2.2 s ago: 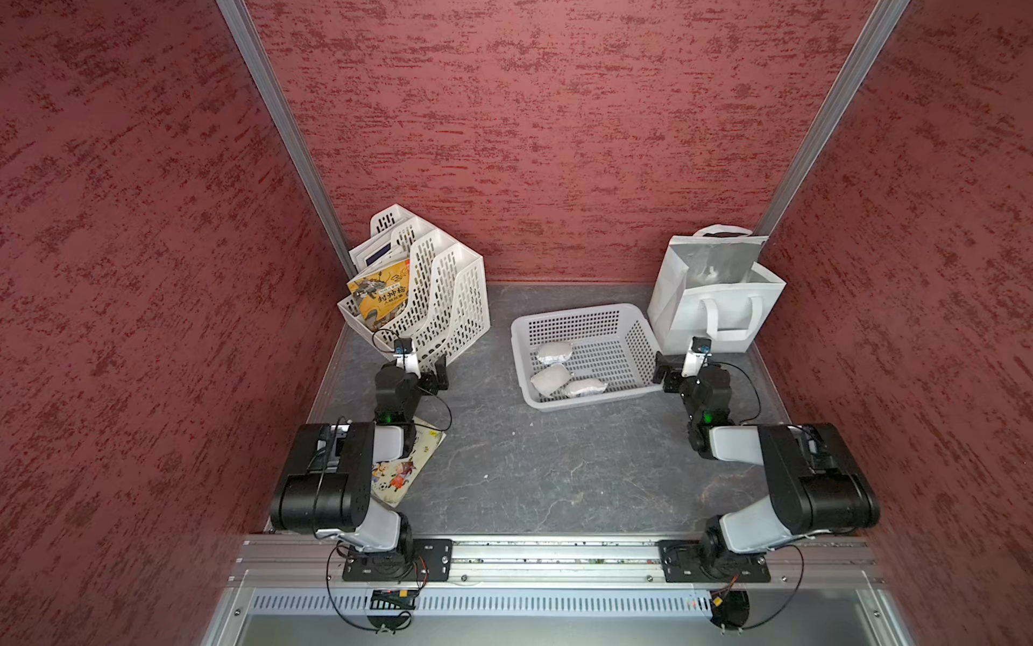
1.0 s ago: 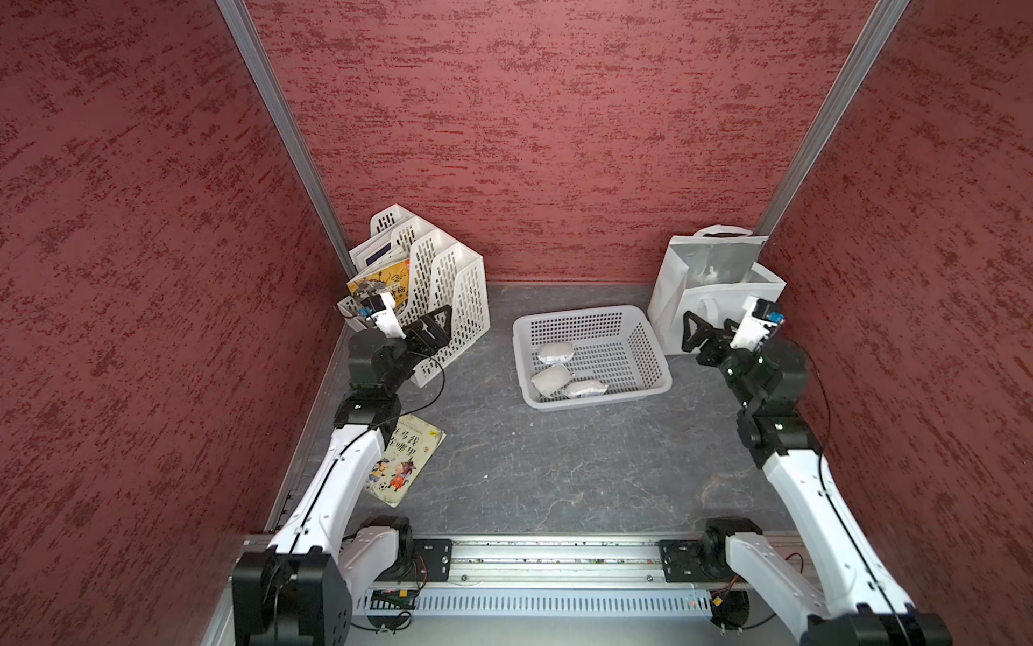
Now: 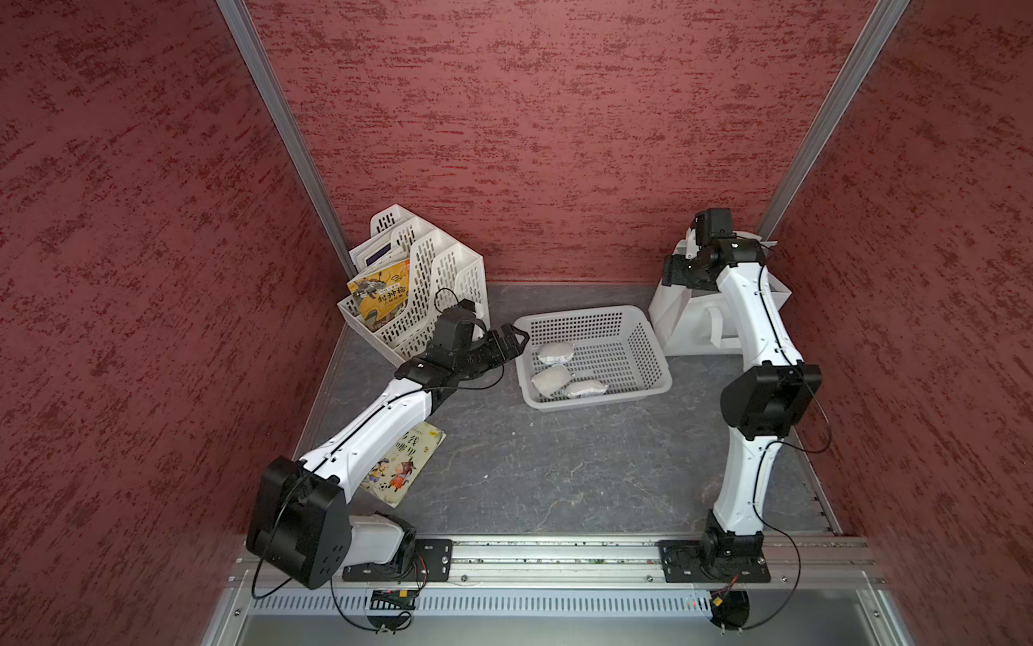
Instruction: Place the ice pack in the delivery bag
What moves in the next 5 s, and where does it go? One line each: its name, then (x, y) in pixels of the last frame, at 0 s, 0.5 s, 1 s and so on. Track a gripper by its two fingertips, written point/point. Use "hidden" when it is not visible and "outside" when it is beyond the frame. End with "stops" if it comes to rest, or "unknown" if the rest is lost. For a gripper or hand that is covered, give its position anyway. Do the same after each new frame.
white insulated delivery bag: (718, 296) (709, 300) (704, 317) (722, 342) (735, 361) (736, 368) (701, 363) (666, 358) (646, 355) stops
white perforated basket: (591, 355) (591, 355) (591, 355) (591, 355) (591, 356) (591, 357) (561, 366) (531, 376) (513, 381) stops
white ice pack: (554, 352) (554, 352) (554, 352) (554, 352) (554, 352) (554, 352) (525, 362) (497, 372) (478, 379) stops
white ice pack: (550, 380) (550, 380) (550, 380) (550, 380) (550, 380) (549, 381) (520, 392) (490, 402) (473, 409) stops
white ice pack: (584, 388) (584, 388) (584, 388) (584, 388) (584, 388) (583, 389) (554, 399) (526, 409) (508, 415) (510, 412) (513, 405)
robot's left gripper: (499, 353)/(528, 337) (498, 360)/(529, 345) (487, 357)/(520, 344) (490, 353)/(524, 343) (504, 363)/(533, 358) (511, 370)/(523, 368) (458, 391)/(465, 390) (416, 381)/(447, 372) (478, 359)/(507, 357) (471, 372)/(498, 383) (477, 364)/(492, 374)
robot's right gripper: (670, 276)/(702, 280) (688, 281)/(688, 281) (673, 313)/(674, 313) (636, 347)/(636, 347) (682, 353)/(683, 353) (678, 353)/(679, 353) (637, 357)/(638, 357) (600, 360)/(613, 356) (635, 304)/(666, 296) (602, 313)/(628, 313) (612, 314)/(638, 313)

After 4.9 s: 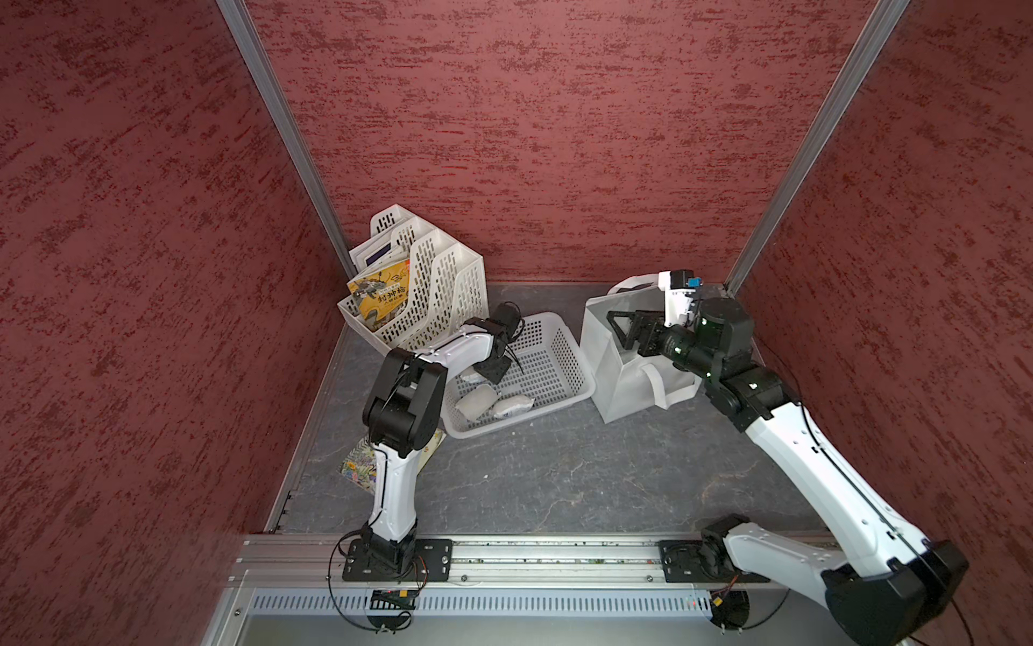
white ice pack: (476, 402) (476, 402) hidden hidden hidden (475, 406) (478, 401) (489, 392) (610, 323) hidden hidden
robot's left gripper: (475, 363)/(493, 376) (493, 359)/(503, 365) (635, 324)/(644, 333) (641, 322)/(654, 335) (596, 321)/(620, 344) (466, 405)/(488, 413) (463, 394)/(487, 405) (484, 394)/(495, 399) (612, 320)/(624, 329) (632, 318)/(653, 339) (553, 316)/(581, 338)
robot's right gripper: (609, 314)/(636, 314) (678, 291)/(711, 301) (691, 306)/(720, 316) (692, 319)/(706, 324) (697, 327)/(699, 327) (694, 329)/(695, 330) stops

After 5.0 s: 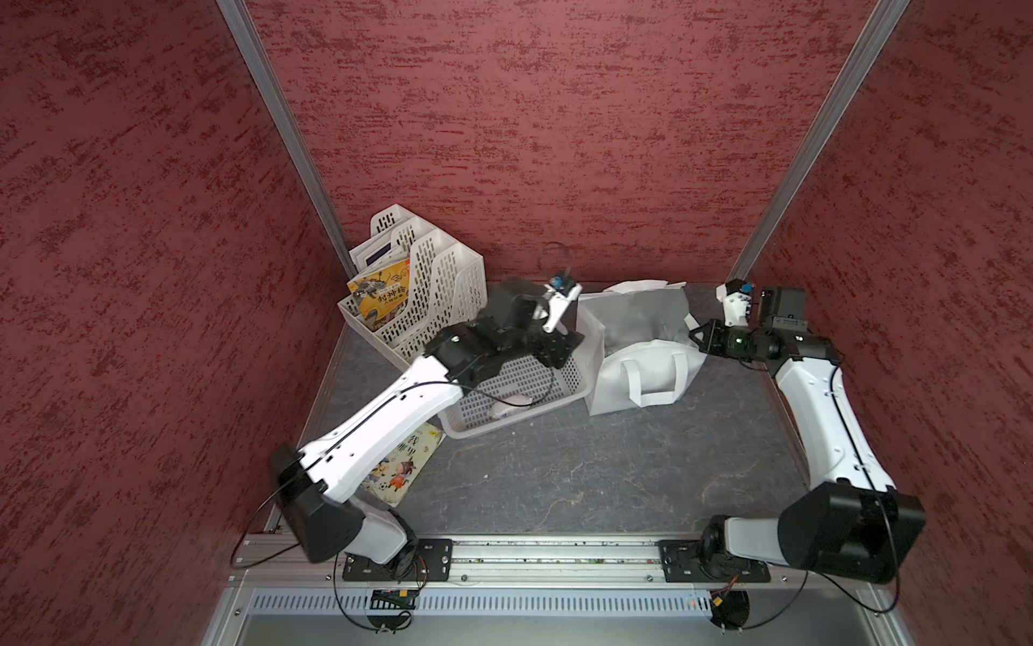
white insulated delivery bag: (641, 347) (641, 347) (641, 347) (641, 347) (641, 347) (640, 346) (640, 346) (644, 344) (644, 345) (644, 348) (656, 374)
white ice pack: (513, 405) (512, 406) (513, 399) (550, 363) (642, 300) hidden hidden hidden hidden hidden hidden
robot's left gripper: (553, 316)/(581, 338) (489, 394)/(509, 405) (504, 406)/(518, 415) (536, 355)/(547, 363) (643, 316)/(653, 331) (628, 290)/(656, 324) (503, 312)/(538, 324) (556, 300)/(582, 319) (605, 277)/(624, 300) (615, 296)/(619, 300) (641, 333)/(641, 333)
robot's right gripper: (690, 334)/(691, 334) (688, 334)/(690, 335) (688, 334)/(690, 335) (688, 334)/(690, 335) (688, 334)/(690, 334) (687, 336)/(688, 336) (691, 333)/(706, 336) (702, 296)/(733, 303) (685, 304)/(707, 314) (686, 307)/(708, 317) (724, 259)/(754, 266)

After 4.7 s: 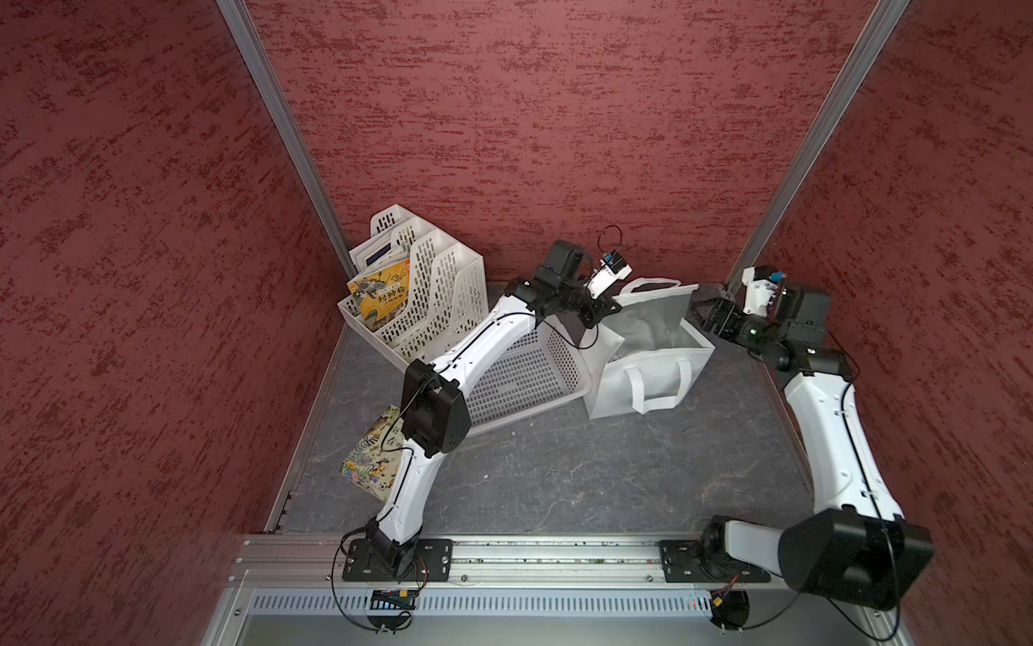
white insulated delivery bag: (644, 349) (663, 391) (617, 397) (586, 402) stops
white perforated basket: (510, 375) (513, 376) (470, 412) (440, 436) stops
colourful picture booklet: (384, 454) (389, 455) hidden hidden (328, 491) (323, 492) (318, 493) stops
robot's left gripper: (621, 308)/(621, 308) (626, 356)/(626, 356) (584, 370)/(584, 370) (527, 353)/(529, 354) (539, 306)/(566, 341) (591, 340)/(598, 366) (583, 331)/(586, 341) (582, 339)/(582, 340) stops
robot's right gripper: (692, 305)/(716, 314) (722, 264)/(751, 272) (709, 268)/(734, 277) (668, 300)/(692, 299) (635, 351)/(655, 325) (638, 345)/(652, 328) (633, 343)/(644, 328) (621, 339)/(628, 329) (617, 333)/(621, 327) stops

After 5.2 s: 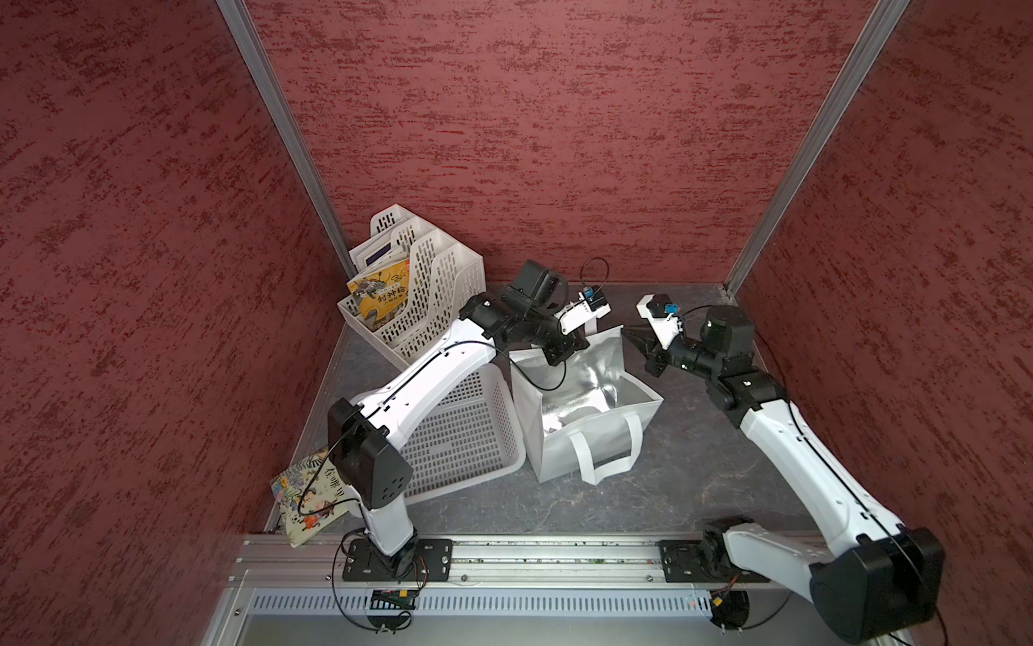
robot's right gripper: (622, 330)/(622, 330) (611, 339)/(612, 339) (620, 322)/(621, 321) (620, 336)/(621, 336) (628, 351)/(639, 341) (619, 348)/(626, 340) stops

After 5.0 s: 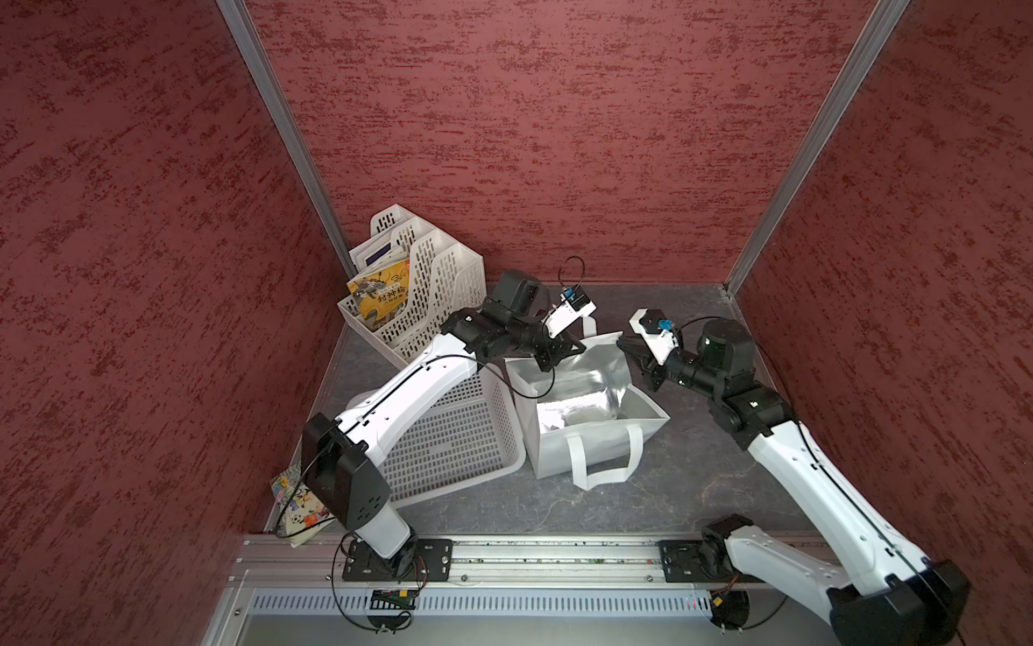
robot's left gripper: (584, 349)/(584, 349) (585, 349)/(585, 350) (586, 350)/(586, 351) (578, 326)/(594, 347) (443, 246)/(485, 259) (433, 295)/(466, 293) (474, 279)/(503, 289) (510, 299)/(536, 326) (533, 332)/(545, 355) (534, 346)/(541, 358) (542, 361)/(542, 361)
robot's right gripper: (616, 344)/(619, 341) (616, 342)/(620, 337) (619, 336)/(621, 334) (608, 345)/(608, 344) (535, 332)/(535, 331) (694, 259)/(695, 259) (701, 401)/(705, 402) (682, 343)/(726, 349) (620, 424)/(624, 375) (594, 421)/(594, 398) (572, 408)/(572, 407)

